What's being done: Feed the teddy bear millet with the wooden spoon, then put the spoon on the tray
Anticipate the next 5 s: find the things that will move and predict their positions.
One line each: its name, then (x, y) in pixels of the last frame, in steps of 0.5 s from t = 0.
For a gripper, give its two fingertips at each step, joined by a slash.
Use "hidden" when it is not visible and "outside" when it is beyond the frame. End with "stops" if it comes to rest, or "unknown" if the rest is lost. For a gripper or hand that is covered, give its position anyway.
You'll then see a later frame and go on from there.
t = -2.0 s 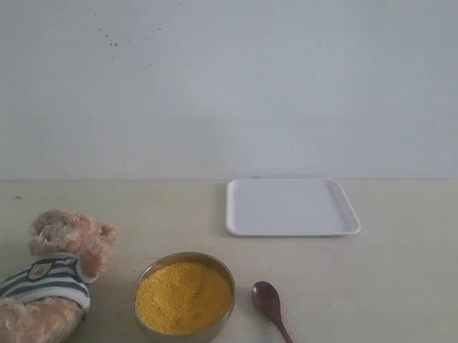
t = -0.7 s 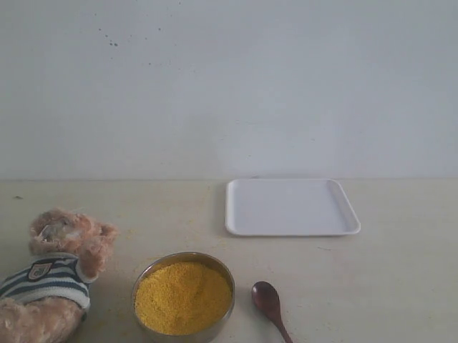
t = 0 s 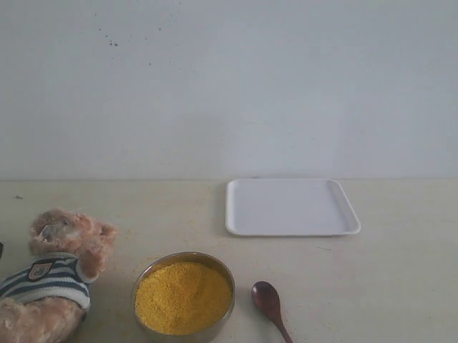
teddy bear in striped sweater: (52, 282) (52, 282) (67, 281) (78, 276) (58, 251) (46, 245) (51, 236) (50, 238) stops
robot's left gripper: outside/(6, 251) outside/(32, 273) (55, 304)/(85, 268) (90, 288)/(99, 281) (59, 247)/(68, 236) (42, 249)/(51, 234) (48, 241)/(56, 228) (46, 244)/(54, 231) stops

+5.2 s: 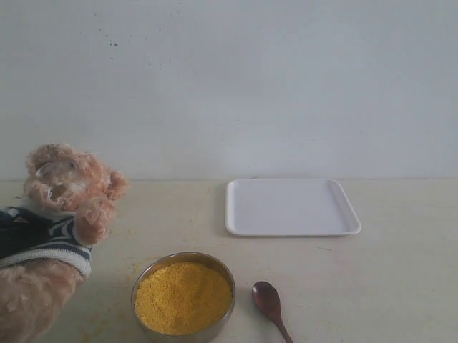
teddy bear in striped sweater: (49, 241) (49, 241) (49, 241) (47, 243) (47, 244) (46, 245) (45, 246) (45, 246) (45, 246) (44, 248) (42, 251)
dark wooden spoon: (276, 318) (276, 318) (276, 318) (276, 318) (276, 318) (274, 319) (271, 322) (310, 289) (357, 264) (340, 263) (281, 278)
robot's left gripper: (44, 245)/(53, 233) (44, 245)/(53, 233) (43, 245)/(52, 233) (41, 247)/(51, 235) (40, 248)/(50, 236) (39, 249)/(49, 237) (38, 249)/(49, 238) (38, 249)/(49, 238) (38, 249)/(49, 238) (29, 257)/(41, 245) (28, 257)/(40, 245)
robot's right gripper: outside (407, 253)/(407, 253) (316, 303)/(360, 282) outside/(350, 331) outside outside outside (332, 339)/(344, 333) (360, 256)/(371, 247) (413, 284)/(422, 272) (257, 288)/(262, 272)

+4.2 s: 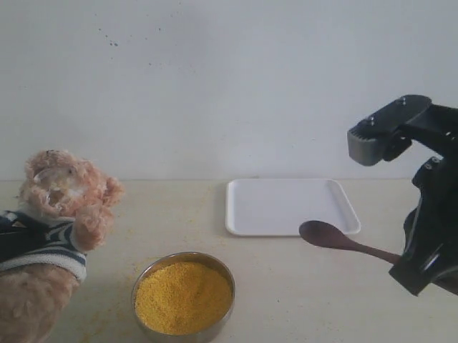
teddy bear in striped sweater: (45, 246) (43, 249) (41, 252) (42, 251) (44, 249) (44, 249) (44, 249) (45, 259) (53, 280) (58, 302) (56, 317)
dark wooden spoon: (376, 254) (316, 269) (257, 284) (222, 297) (207, 303) (203, 303) (214, 294) (231, 279) (250, 259) (243, 252) (215, 254)
robot's left gripper: (38, 249)/(49, 238) (28, 257)/(40, 246) (28, 257)/(40, 245) (35, 252)/(46, 240) (35, 251)/(46, 240) (36, 251)/(46, 240) (36, 251)/(46, 240) (36, 254)/(47, 243) (43, 293)/(54, 281) (43, 318)/(54, 307) outside/(44, 335)
robot's right gripper: (410, 279)/(420, 268) (343, 283)/(350, 267) (257, 296)/(261, 280) (240, 309)/(245, 294) (226, 318)/(231, 303) (220, 317)/(226, 302) (232, 315)/(240, 303) (248, 285)/(257, 274) (268, 274)/(277, 264) (264, 268)/(273, 258) (237, 271)/(247, 262)

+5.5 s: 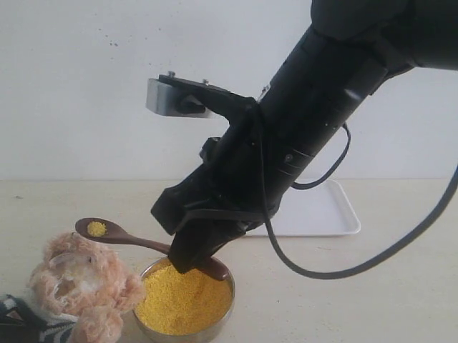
dark wooden spoon: (150, 246) (141, 251) (131, 256) (128, 258) (129, 257) (123, 254) (111, 250) hidden hidden hidden (230, 206)
robot's right gripper: (173, 267)/(186, 260) (143, 277)/(155, 264) (153, 268)/(159, 250) (160, 274)/(166, 256) (160, 273)/(166, 255) (162, 266)/(167, 248) (148, 258)/(153, 239) (133, 270)/(136, 250) (143, 258)/(143, 239) (155, 237)/(154, 218) (202, 208)/(207, 192)

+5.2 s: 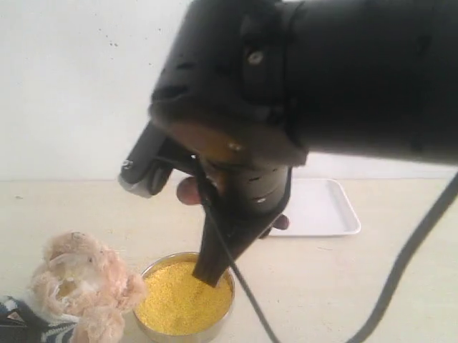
teddy bear in striped sweater: (57, 318) (47, 304) (45, 296) (44, 295) (44, 295) (44, 295) (44, 295) (44, 295) (44, 296) stops
dark wooden spoon: (230, 206) (242, 261) (217, 294) (226, 290) (229, 289) (229, 291) (229, 293) (219, 290) (213, 282) (218, 274) (219, 264)
robot's left gripper: outside/(46, 337) (24, 326)/(38, 315) (24, 314)/(38, 302) (23, 312)/(37, 300) (22, 312)/(36, 301) (21, 312)/(36, 302) (21, 312)/(35, 301) (21, 313)/(36, 302) (21, 314)/(36, 303) stops
robot's right gripper: (251, 223)/(258, 209) (263, 273)/(268, 258) (235, 307)/(239, 292) (235, 309)/(240, 294) (256, 302)/(260, 287) (252, 300)/(257, 285) (255, 305)/(262, 291) (234, 304)/(241, 290) (227, 300)/(234, 286) (234, 290)/(243, 280) (239, 283)/(248, 273)

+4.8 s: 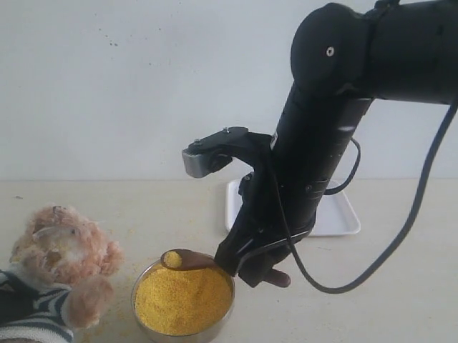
teddy bear in striped sweater: (44, 297) (43, 304) (42, 312) (45, 315) (46, 315) (46, 315) (46, 315) hidden hidden hidden hidden
dark wooden spoon: (223, 268) (209, 257) (187, 248) (111, 246) (98, 230) (98, 253) (117, 259) hidden hidden (111, 230) (108, 232)
robot's left gripper: (21, 314)/(36, 303) (21, 322)/(36, 312) (20, 337)/(35, 327) (26, 339)/(40, 328) stops
robot's right gripper: (244, 282)/(253, 273) (236, 268)/(246, 259) (217, 263)/(227, 255) (128, 273)/(141, 259) (129, 262)/(142, 249) (147, 288)/(156, 272) (139, 279)/(145, 262) (136, 273)/(141, 255) (143, 264)/(146, 246) (142, 248)/(145, 230) (137, 245)/(140, 226)

